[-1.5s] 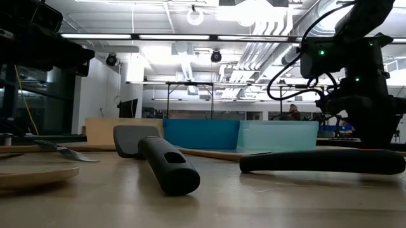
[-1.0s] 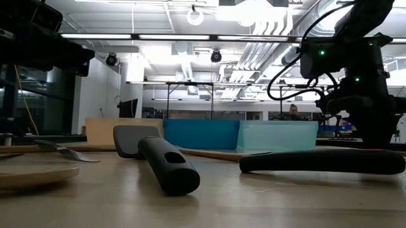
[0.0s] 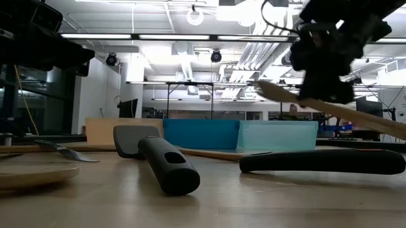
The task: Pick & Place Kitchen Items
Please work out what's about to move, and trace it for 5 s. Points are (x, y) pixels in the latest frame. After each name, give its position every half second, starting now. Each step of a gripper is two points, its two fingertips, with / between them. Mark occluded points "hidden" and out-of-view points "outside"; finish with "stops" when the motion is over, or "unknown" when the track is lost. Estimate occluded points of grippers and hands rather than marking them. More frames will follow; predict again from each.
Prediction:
wooden fork: (331, 110) (279, 87) (228, 65) (219, 76) (212, 89) (209, 101) (208, 109) (210, 114) (212, 115) (214, 116) (216, 124)
robot's right gripper: (299, 99)/(301, 104) (255, 55)/(256, 60) (217, 53)/(218, 56) (203, 66)/(206, 70) (202, 85)/(205, 87) (198, 98)/(201, 100) (198, 107)/(201, 110) (200, 113)/(203, 116) (202, 113)/(206, 117) stops

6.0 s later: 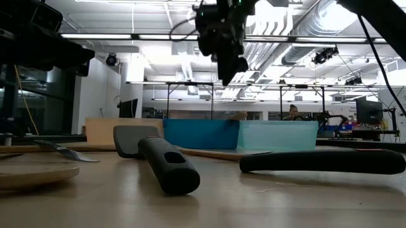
wooden spatula: (214, 155) (214, 155) (214, 155) (214, 155) (214, 155) (214, 155) (215, 154) (222, 153) stops
robot's right gripper: (223, 78)/(226, 84) (230, 79)/(232, 87) (206, 110)/(214, 113) (199, 122)/(215, 127) (195, 139)/(212, 143) (200, 155)/(214, 156) (213, 167)/(219, 166) (222, 149)/(224, 149) (223, 143)/(224, 143) (219, 143)/(228, 143) (235, 168)/(240, 165)

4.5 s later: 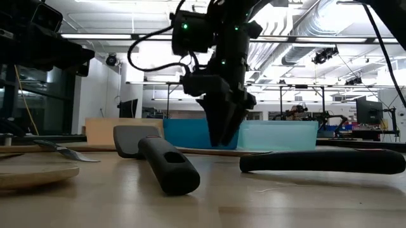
wooden spatula: (223, 153) (225, 153) (225, 153) (226, 153) (230, 131) (232, 105) (224, 90) (220, 93) (224, 98) (222, 104) (219, 111)
robot's right gripper: (220, 144)/(229, 144) (236, 169)/(241, 166) (239, 171)/(241, 170) (235, 157)/(238, 157) (237, 145)/(241, 146) (234, 102)/(238, 104) (229, 90)/(233, 94) (219, 88)/(222, 92) (224, 91)/(228, 94) (223, 103)/(227, 105) (218, 109)/(223, 111)

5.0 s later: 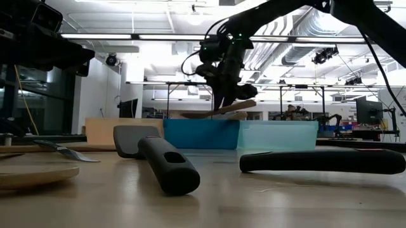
wooden spatula: (219, 111) (216, 116) (216, 116) (218, 117) (217, 119) (209, 124) (203, 127) stops
robot's right gripper: (219, 109)/(223, 112) (216, 115)/(221, 117) (215, 115)/(221, 117) (217, 115)/(222, 118) (216, 121)/(222, 123) (213, 120)/(221, 124) (218, 100)/(226, 106) (251, 68)/(252, 78) (320, 69)/(311, 80) outside/(386, 112) outside/(403, 122)

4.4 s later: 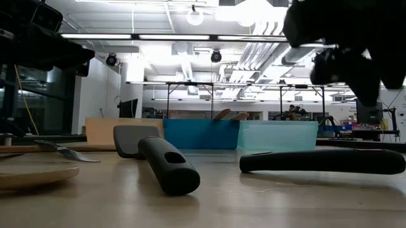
black serving spoon: (387, 162) (387, 162) (387, 162) (387, 162) (385, 162) (378, 153) (350, 104) (308, 55) (269, 30) (232, 13) (226, 16)
robot's left gripper: (90, 56)/(79, 51) (90, 56)/(79, 51) (90, 56)/(79, 51) (90, 56)/(79, 51) (90, 56)/(79, 51) (90, 56)/(79, 51) (92, 57)/(82, 52) (103, 47)/(97, 37) (108, 35)/(104, 24) (122, 20)/(119, 10) (163, 1)/outside
robot's right gripper: (398, 86)/(378, 103) outside/(403, 123) outside outside outside outside (388, 112)/(381, 116) (301, 55)/(298, 60) (222, 22)/(222, 28) outside outside/(189, 4)

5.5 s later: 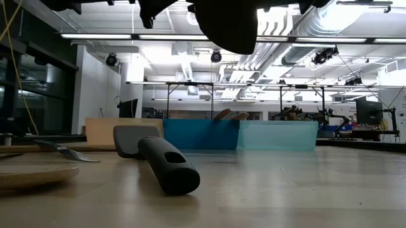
black serving spoon: (225, 16) (226, 16) (223, 23) (219, 30) (195, 54) (170, 73) (155, 85) (145, 98) (144, 107) (141, 116) hidden
robot's left gripper: outside outside outside outside (167, 17)/(169, 10) (159, 40)/(159, 34) (138, 60)/(140, 55) (134, 81)/(136, 75) (138, 84)/(140, 79) (140, 86)/(142, 81) (145, 76)/(146, 73)
robot's right gripper: outside/(190, 4) outside/(189, 2) outside/(190, 5) outside/(193, 9) outside/(210, 2) outside/(213, 5) outside/(215, 12) (212, 1)/(217, 18) (213, 6)/(218, 21) (213, 7)/(219, 22) (215, 13)/(221, 27)

